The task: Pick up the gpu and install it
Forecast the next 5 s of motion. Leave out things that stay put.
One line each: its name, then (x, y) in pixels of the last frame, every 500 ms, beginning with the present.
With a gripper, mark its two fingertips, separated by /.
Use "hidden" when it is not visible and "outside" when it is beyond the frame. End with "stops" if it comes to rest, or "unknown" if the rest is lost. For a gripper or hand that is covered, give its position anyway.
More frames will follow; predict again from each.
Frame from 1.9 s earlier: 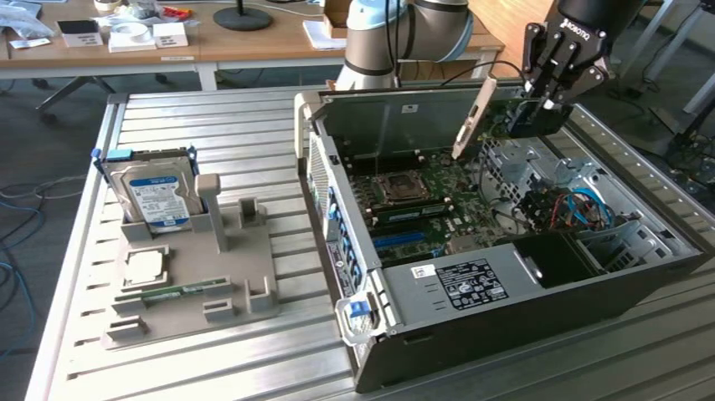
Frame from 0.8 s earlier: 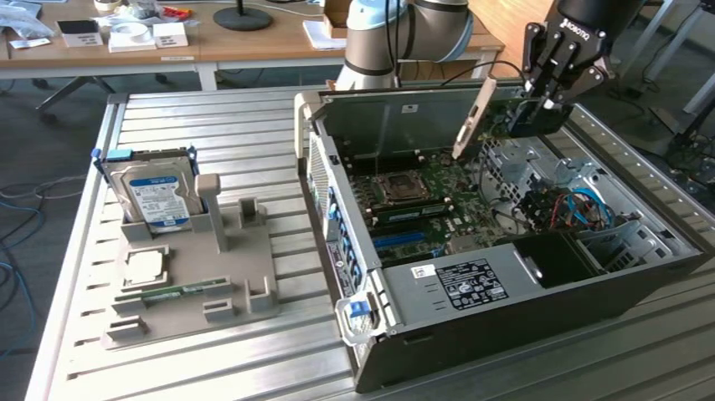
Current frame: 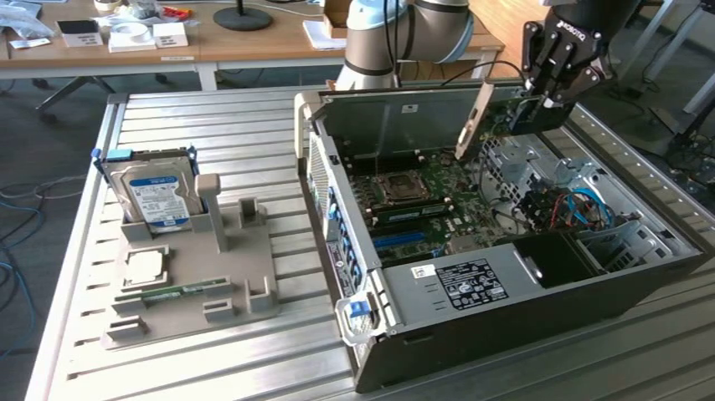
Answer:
graphics card with metal bracket: (515, 117) (515, 117) (515, 117) (515, 117) (514, 117) (514, 117) (511, 117) (507, 118) (504, 118) (500, 118) (496, 119)
gripper: (528, 107)/(536, 115) (528, 107)/(536, 115) (528, 107)/(535, 115) (528, 107)/(535, 115) (528, 107)/(535, 115) (528, 108)/(535, 115) (527, 108)/(534, 116) (525, 108)/(532, 116) (520, 109)/(527, 117) (514, 110)/(521, 118) (508, 110)/(514, 118)

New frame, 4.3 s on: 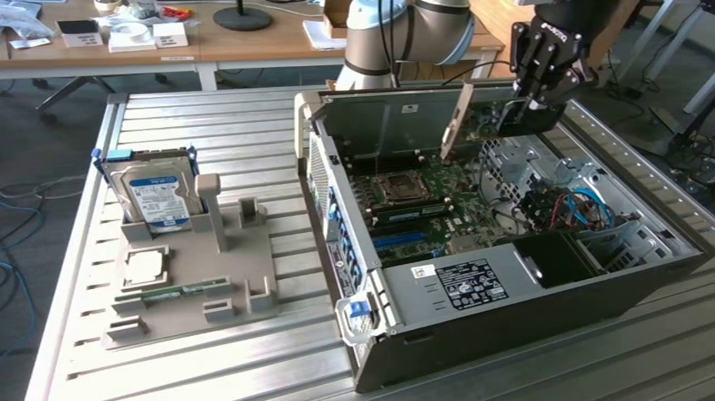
graphics card with metal bracket: (502, 118) (498, 118) (494, 119) (490, 119) (488, 119) (485, 120) (483, 120) (481, 120) stops
gripper: (516, 109)/(523, 117) (510, 110)/(516, 118) (505, 111)/(511, 119) (504, 111)/(511, 119) (501, 111)/(507, 119) (497, 111)/(504, 120) (496, 112)/(502, 120) stops

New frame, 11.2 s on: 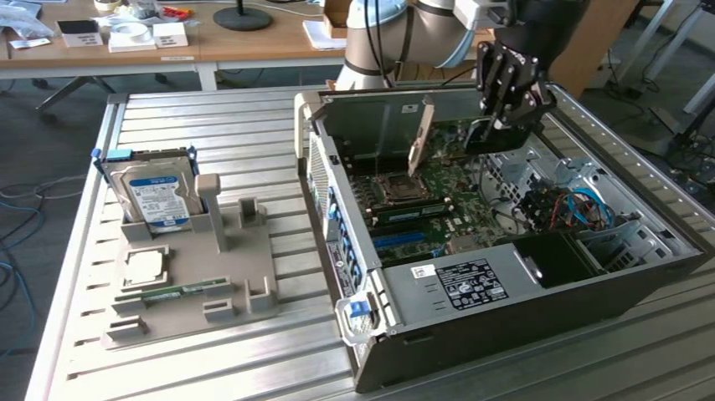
graphics card with metal bracket: (469, 137) (467, 138) (465, 139) (463, 140) (460, 140) (460, 140) (459, 141) (458, 144) stops
gripper: (484, 128)/(489, 136) (480, 131)/(486, 139) (480, 131)/(486, 139) (479, 131)/(484, 140) (476, 131)/(481, 140) (474, 132)/(480, 140) (474, 132)/(480, 140) (473, 135)/(479, 143) stops

